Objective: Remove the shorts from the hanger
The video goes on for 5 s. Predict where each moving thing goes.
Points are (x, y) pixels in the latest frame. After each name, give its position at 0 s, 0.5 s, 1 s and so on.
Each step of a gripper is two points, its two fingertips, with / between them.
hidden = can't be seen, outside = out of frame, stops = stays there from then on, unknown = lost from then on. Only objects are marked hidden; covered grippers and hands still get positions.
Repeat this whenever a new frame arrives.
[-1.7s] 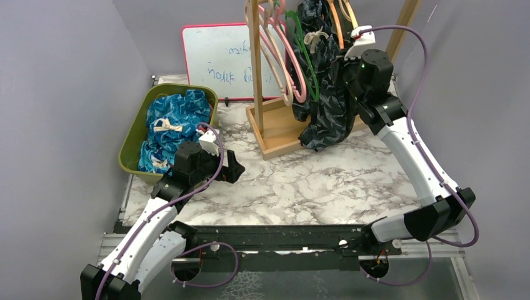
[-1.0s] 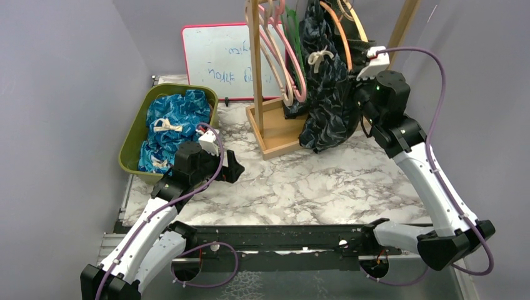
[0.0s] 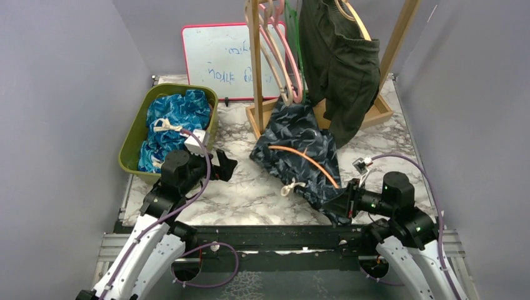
dark patterned shorts: (301, 159) (297, 166) (292, 172) stops
orange hanger: (303, 166) (295, 168) (288, 171) (289, 167) (289, 167) (291, 165) (289, 164) (288, 162) (290, 159) stops
robot's left gripper: (215, 155)/(236, 161) (229, 156)/(246, 162) (241, 165)/(257, 167) (243, 156)/(257, 157) (239, 152)/(256, 155) (247, 148)/(257, 151) (247, 152)/(247, 152) (235, 146)/(235, 146) (232, 142)/(232, 142) (239, 147)/(239, 147) (241, 156)/(241, 156)

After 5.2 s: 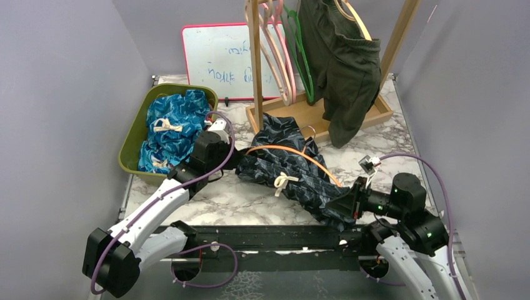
orange hanger: (292, 162) (296, 163) (296, 163) (299, 157) (296, 153) (291, 159) (289, 167) (287, 168) (285, 168) (273, 168) (266, 162)
robot's left gripper: (240, 155)/(240, 155) (242, 154)/(242, 154) (242, 157)/(242, 157) (241, 152)/(241, 152) (239, 162)/(248, 162) (257, 169)/(274, 175) (276, 151)/(298, 161) (287, 150)/(299, 157) (293, 154)/(293, 154) (284, 149)/(284, 149) (275, 139)/(275, 139)
robot's right gripper: (327, 202)/(328, 201) (331, 204)/(332, 203) (329, 204)/(330, 202) (331, 202)/(332, 200) (327, 192)/(328, 191) (314, 195)/(315, 194) (314, 200)/(314, 199) (314, 202)/(315, 201) (315, 204)/(315, 203) (314, 202)/(319, 198) (317, 201)/(321, 199)

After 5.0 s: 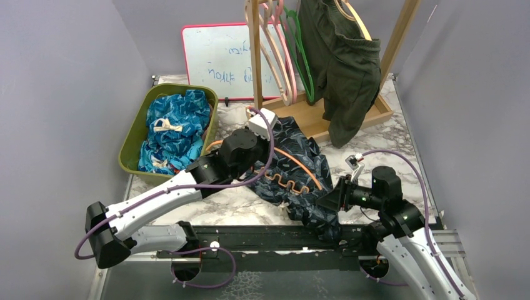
dark patterned shorts: (293, 174) (293, 174) (293, 163) (292, 167) stops
orange hanger: (266, 162) (263, 161) (262, 169) (264, 180) (274, 189) (284, 186) (292, 183) (304, 178) (335, 162) (327, 135) (324, 99)
robot's left gripper: (275, 139)/(275, 139) (257, 133)/(257, 133) (262, 139)/(262, 139) (255, 151)/(255, 151) (272, 161)/(272, 161) (282, 157)/(282, 157) (285, 155)/(289, 157) (273, 154)/(291, 166) (254, 158)/(274, 169) (251, 162)/(272, 172) (250, 166)/(270, 175)
robot's right gripper: (317, 201)/(321, 199) (319, 200)/(320, 200) (311, 164)/(312, 164) (304, 184)/(309, 185) (320, 183)/(329, 176) (322, 213)/(322, 204) (321, 213)/(321, 212) (330, 208)/(330, 208) (346, 194)/(347, 194) (328, 161)/(328, 161) (326, 131)/(326, 131)

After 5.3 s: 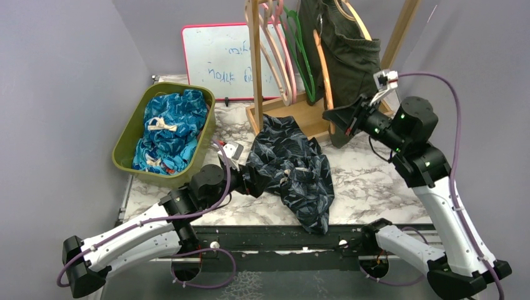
orange hanger: (325, 80) (318, 46) (307, 46) (300, 46) (304, 46) (309, 46) stops
robot's left gripper: (250, 168)/(270, 177) (252, 170)/(272, 178) (252, 170)/(272, 178) (251, 169)/(271, 177) (249, 169)/(270, 176) (254, 172)/(275, 178) (281, 162)/(302, 172) (294, 176)/(311, 189) (294, 178)/(303, 185) (286, 158)/(291, 160) (272, 161)/(292, 172)
robot's right gripper: (326, 111)/(327, 111) (318, 77)/(318, 77) (309, 80)/(310, 80) (315, 101)/(330, 96) (316, 150)/(332, 145) (304, 195)/(312, 196) (310, 200)/(311, 200) (312, 199)/(313, 199) (311, 192)/(317, 193) (317, 186)/(325, 189) (316, 191)/(325, 194)

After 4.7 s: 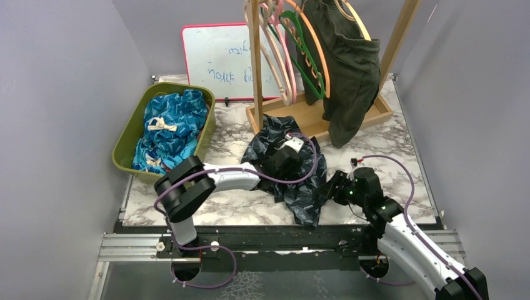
dark patterned shorts: (288, 166) (290, 165) (282, 161) (258, 150) (222, 133) (172, 109) (190, 149) (192, 151) (189, 150) (180, 146) (175, 143)
robot's left gripper: (273, 161)/(290, 171) (281, 163)/(292, 170) (278, 164)/(279, 164) (237, 133)/(238, 133) (193, 99)/(194, 99) (120, 57)/(122, 57) (156, 111)/(157, 110) (154, 127)/(179, 124) (186, 125)/(210, 127) (220, 160)/(243, 160) (214, 171)/(237, 162)

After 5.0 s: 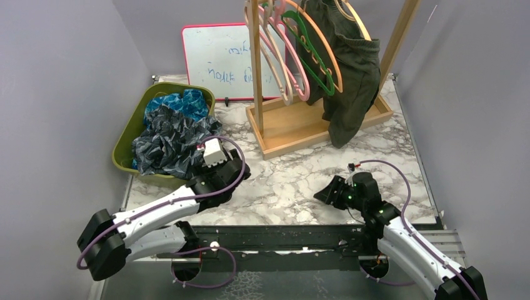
robot's left gripper: (214, 171)/(237, 163) (208, 172)/(229, 164) (219, 167)/(219, 167) (208, 116)/(208, 116) (137, 104)/(137, 104) (183, 133)/(183, 133) (169, 116)/(191, 115) (204, 134)/(226, 136) (230, 160)/(248, 168) (225, 157)/(244, 165) (225, 158)/(244, 165)
robot's right gripper: (315, 196)/(323, 199) (315, 196)/(323, 199) (315, 195)/(323, 199) (315, 195)/(323, 199) (315, 195)/(323, 199) (315, 196)/(323, 199) (315, 196)/(323, 199) (318, 178)/(327, 181) (340, 150)/(359, 157) (357, 115)/(380, 126) (372, 76)/(399, 81)

